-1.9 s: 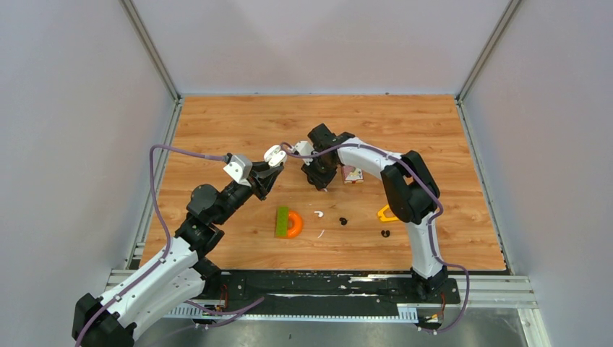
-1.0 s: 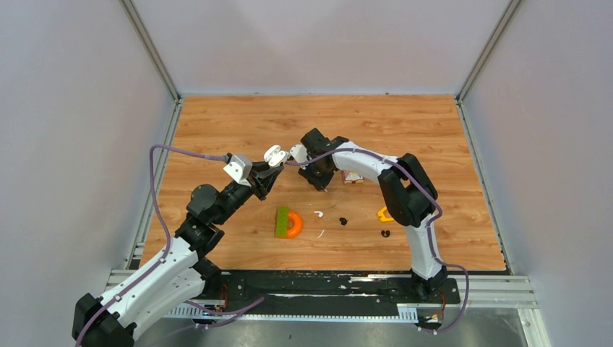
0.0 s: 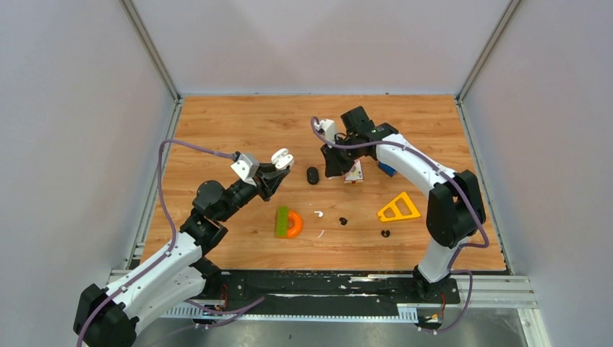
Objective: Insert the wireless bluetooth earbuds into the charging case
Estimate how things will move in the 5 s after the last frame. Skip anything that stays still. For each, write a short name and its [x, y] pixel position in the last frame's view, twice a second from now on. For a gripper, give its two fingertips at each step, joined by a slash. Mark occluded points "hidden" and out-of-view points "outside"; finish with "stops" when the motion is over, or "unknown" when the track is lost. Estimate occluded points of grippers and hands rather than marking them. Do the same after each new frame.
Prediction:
white charging case: [283, 158] [283, 158] [283, 158] [283, 158] [283, 158] [283, 158] [283, 158] [283, 158] [283, 158] [288, 159] [298, 162]
white earbud: [331, 177] [332, 199] [333, 203] [333, 203] [333, 203] [333, 203] [333, 203] [334, 204] [335, 204] [333, 191] [328, 165]
robot's right gripper: [327, 175]/[328, 174] [328, 199]/[329, 198] [330, 198]/[333, 194] [332, 201]/[339, 195] [329, 201]/[334, 196] [329, 204]/[333, 200] [329, 204]/[334, 199] [331, 203]/[335, 199] [332, 204]/[335, 201] [336, 196]/[339, 194] [338, 160]/[340, 158]

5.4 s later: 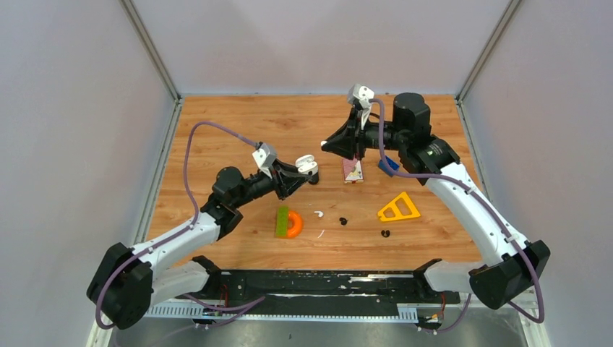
white earbud: [324, 143] [316, 145] [307, 146] [301, 148] [303, 150] [305, 154] [306, 160] stops
robot's left gripper: [308, 171]/[311, 176] [317, 162]/[319, 166] [318, 159]/[319, 163] [318, 158]/[319, 162] [318, 159]/[319, 162] [318, 161]/[319, 165] [315, 168]/[318, 172] stops
robot's right gripper: [322, 147]/[323, 143] [306, 145]/[307, 141] [302, 147]/[303, 143] [299, 152]/[300, 147] [302, 154]/[302, 149] [304, 156]/[305, 152] [306, 164]/[306, 160] stops

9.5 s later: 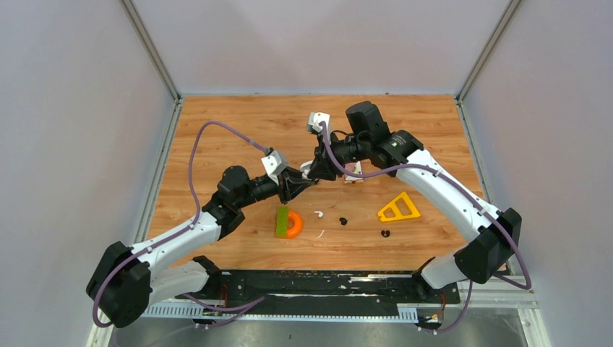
white charging case: [308, 170] [305, 169] [301, 168] [297, 167] [293, 166] [291, 166] [290, 166] [290, 167] [291, 168] [296, 172] [301, 175]
white earbud: hidden hidden hidden hidden [294, 169] [293, 169] [292, 169] [292, 170] [292, 171] [297, 175] [302, 178]
white earbud: [319, 214] [319, 214] [319, 214] [319, 214] [319, 214] [319, 214] [319, 214] [318, 214] [320, 213] [336, 207] [346, 191]
robot's left gripper: [311, 176]/[314, 181] [312, 175]/[314, 180] [312, 175]/[315, 180] [302, 171]/[305, 176] [294, 172]/[298, 177] [292, 171]/[295, 176] [292, 172]/[295, 177] [292, 173]/[295, 177] [292, 173]/[295, 178] [296, 177]/[299, 182] [301, 182]/[304, 187]
robot's right gripper: [309, 175]/[310, 169] [311, 172]/[313, 164] [315, 177]/[318, 165] [344, 180]/[349, 171] [334, 205]/[336, 195] [323, 211]/[325, 204] [318, 216]/[320, 208] [318, 217]/[320, 210] [320, 214]/[321, 210] [337, 211]/[338, 207] [353, 191]/[354, 187]

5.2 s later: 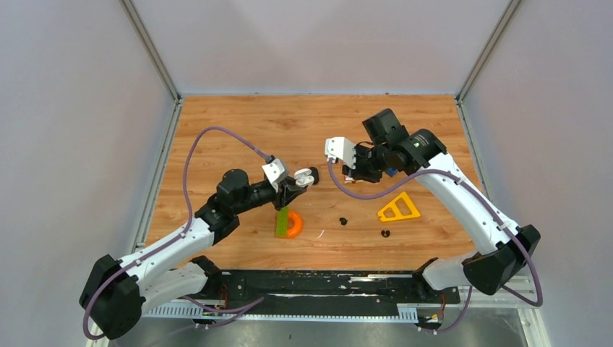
white charging case: [304, 177] [305, 179] [305, 179] [304, 176] [303, 173] [302, 170] [302, 167] [301, 164] [300, 161] [299, 158] [298, 154]
white earbud: [305, 180] hidden hidden hidden hidden hidden hidden hidden hidden hidden [299, 158]
white earbud: [349, 179] [331, 217] [319, 243] hidden hidden hidden hidden hidden hidden hidden hidden
robot's left gripper: [303, 184]/[306, 189] [305, 185]/[308, 190] [303, 182]/[306, 187] [296, 176]/[300, 180] [289, 174]/[293, 179] [294, 180]/[297, 185] [292, 152]/[296, 158] [300, 157]/[303, 163] [299, 160]/[302, 166] stops
robot's right gripper: [354, 178]/[355, 173] [340, 197]/[339, 194] [347, 204]/[345, 201] [343, 219]/[343, 210] [329, 233]/[333, 226] [321, 239]/[323, 231] [321, 241]/[322, 231] [316, 251]/[318, 239] [311, 246]/[313, 236] [312, 249]/[313, 241] [312, 249]/[313, 241]

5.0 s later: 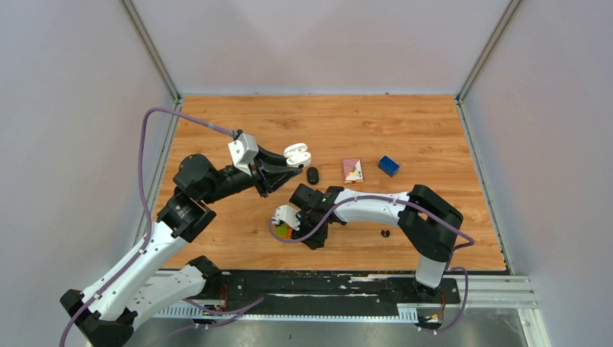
robot's right gripper: [312, 249]/[313, 241] [313, 249]/[313, 241] [313, 247]/[314, 241] [318, 242]/[318, 239] [324, 240]/[324, 229] [326, 247]/[322, 235] [322, 250]/[318, 241] [323, 251]/[319, 242] [323, 250]/[320, 243] [324, 246]/[320, 238] [323, 245]/[322, 241]

